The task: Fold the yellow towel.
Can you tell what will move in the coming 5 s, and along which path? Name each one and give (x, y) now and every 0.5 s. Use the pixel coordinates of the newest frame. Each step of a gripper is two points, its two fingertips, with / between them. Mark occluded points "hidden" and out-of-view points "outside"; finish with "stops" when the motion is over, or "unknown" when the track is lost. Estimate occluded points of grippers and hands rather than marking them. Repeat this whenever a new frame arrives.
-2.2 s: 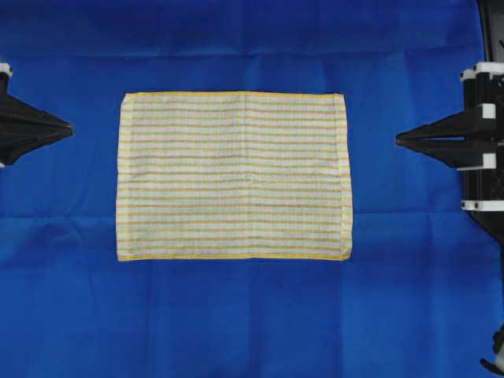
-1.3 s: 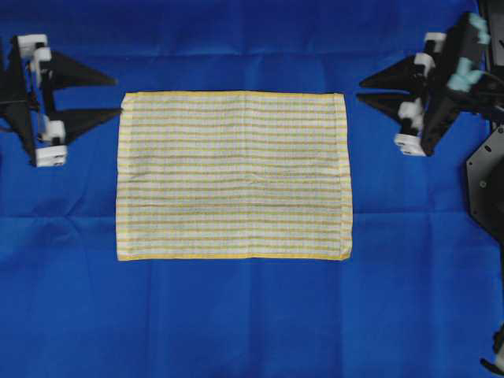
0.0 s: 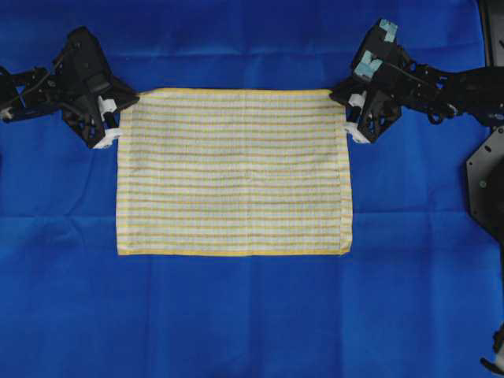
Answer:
yellow striped towel: (234, 172) (234, 170) (234, 168) (235, 177) (234, 198) (233, 208) (233, 209) (232, 210) (232, 210) (232, 210) (234, 204)
robot's left gripper: (131, 96)/(133, 101) (135, 91)/(138, 96) (133, 82)/(135, 87) (134, 115)/(135, 120) (121, 173)/(121, 179) (115, 205)/(115, 211) (123, 207)/(122, 214) (125, 190)/(121, 232) (130, 151)/(135, 188) (131, 149)/(138, 183) (134, 164)/(135, 169)
robot's right gripper: (336, 95)/(340, 90) (337, 92)/(341, 87) (338, 85)/(342, 79) (338, 110)/(341, 104) (341, 170)/(343, 163) (345, 203)/(346, 195) (348, 215)/(348, 207) (343, 239)/(346, 195) (339, 188)/(351, 149) (330, 189)/(344, 152) (334, 174)/(337, 167)

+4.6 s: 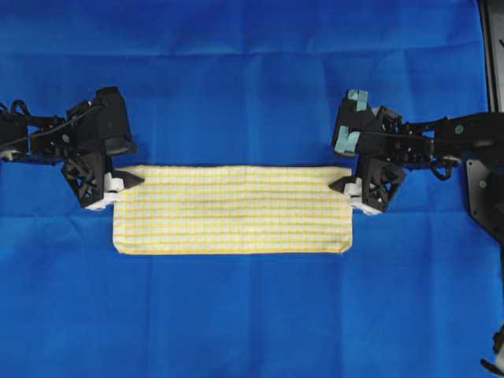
yellow striped towel: (232, 210) (234, 203) (236, 193) (241, 171) (251, 153) (266, 133) (286, 127) (303, 132) (309, 132) (289, 148) (275, 155)
robot's left gripper: (132, 149)/(138, 183) (135, 165)/(136, 169) (134, 158)/(135, 161) (134, 149)/(135, 153) (163, 189)/(163, 193) (214, 217)/(213, 222) (283, 232)/(283, 237) (324, 238)/(324, 243) (333, 240)/(333, 245) (295, 237)/(294, 242) (249, 253)/(248, 257)
robot's right gripper: (329, 189)/(343, 153) (334, 173)/(336, 168) (341, 154)/(344, 148) (346, 145)/(348, 140) (331, 91)/(334, 86) (311, 40)/(316, 36) (298, 15)/(303, 11) (295, 11)/(299, 6) (298, 14)/(302, 9) (281, 24)/(285, 20) (246, 37)/(250, 32)

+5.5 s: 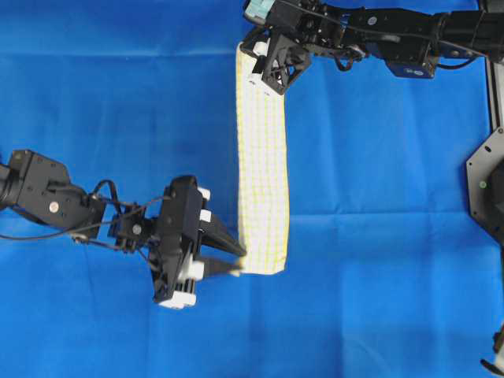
yellow striped towel: (262, 161) (254, 161) (246, 161) (243, 161) (243, 161) (243, 161) (243, 160) (243, 160) (242, 171) (242, 182) (242, 194)
robot's left gripper: (244, 252)/(242, 270) (227, 225)/(223, 265) (202, 109)/(210, 146) (195, 82)/(206, 123) (202, 38)/(220, 74) (209, 39)/(225, 66) (218, 51)/(221, 56) (213, 51)/(216, 56) (211, 46)/(214, 51) (213, 82)/(215, 88) (208, 161)/(209, 167)
robot's right gripper: (239, 47)/(246, 36) (233, 52)/(255, 18) (277, 76)/(296, 41) (285, 87)/(303, 51) (269, 61)/(293, 31) (266, 68)/(291, 44) (270, 58)/(276, 53) (269, 54)/(275, 49) (269, 49)/(274, 44) (273, 82)/(277, 76) (278, 154)/(281, 146)

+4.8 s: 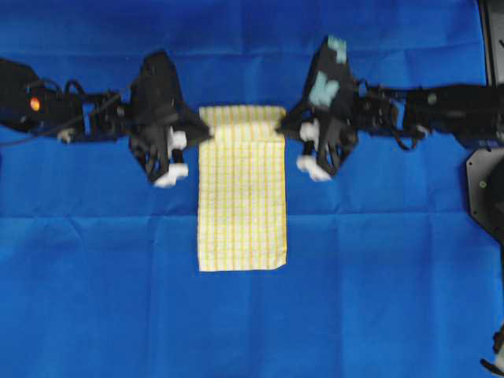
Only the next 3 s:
yellow striped towel: (242, 188) (242, 204) (242, 211) stops
robot's left gripper: (209, 130)/(211, 136) (204, 201)/(205, 208) (205, 231)/(204, 239) (205, 244)/(204, 251) (204, 238)/(202, 265) (180, 229)/(173, 267) (113, 203)/(99, 245)
robot's right gripper: (276, 129)/(280, 121) (278, 192)/(279, 183) (279, 222)/(280, 213) (279, 239)/(280, 229) (280, 260)/(283, 216) (308, 254)/(305, 206) (382, 235)/(372, 184)

